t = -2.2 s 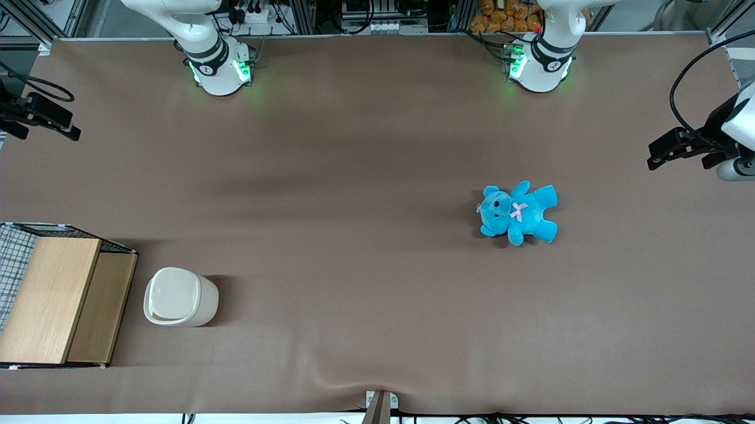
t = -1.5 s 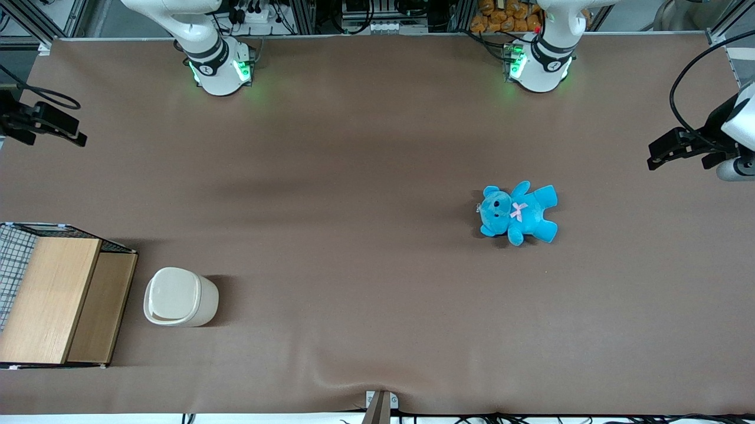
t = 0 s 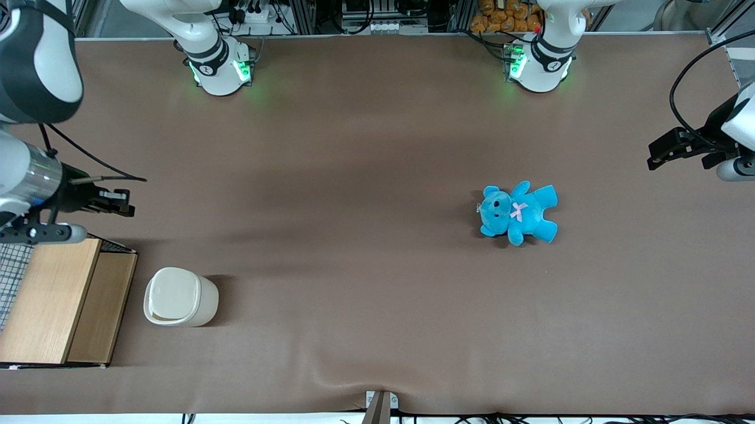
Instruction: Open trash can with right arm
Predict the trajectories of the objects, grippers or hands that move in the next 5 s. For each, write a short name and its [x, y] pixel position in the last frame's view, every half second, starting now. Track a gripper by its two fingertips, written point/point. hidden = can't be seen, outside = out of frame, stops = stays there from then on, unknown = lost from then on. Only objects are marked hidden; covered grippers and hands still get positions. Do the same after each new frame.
gripper: [131, 212]/[135, 212] [155, 245]/[156, 245] [160, 272]/[161, 272] [163, 285]/[163, 285] [152, 291]/[153, 291] [153, 294]/[154, 294] [152, 298]/[152, 298] [149, 302]/[149, 302] stops

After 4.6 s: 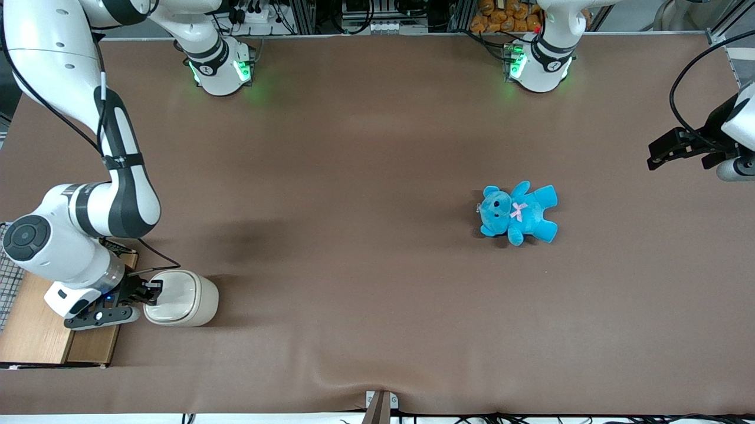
gripper: [154, 302]/[155, 302] [153, 305]/[154, 305] [155, 299]/[155, 299] [144, 292]/[146, 291] [99, 284]/[126, 280] [51, 252]/[96, 247] [21, 214]/[69, 210] [8, 176]/[57, 172] [20, 154]/[68, 151] stops

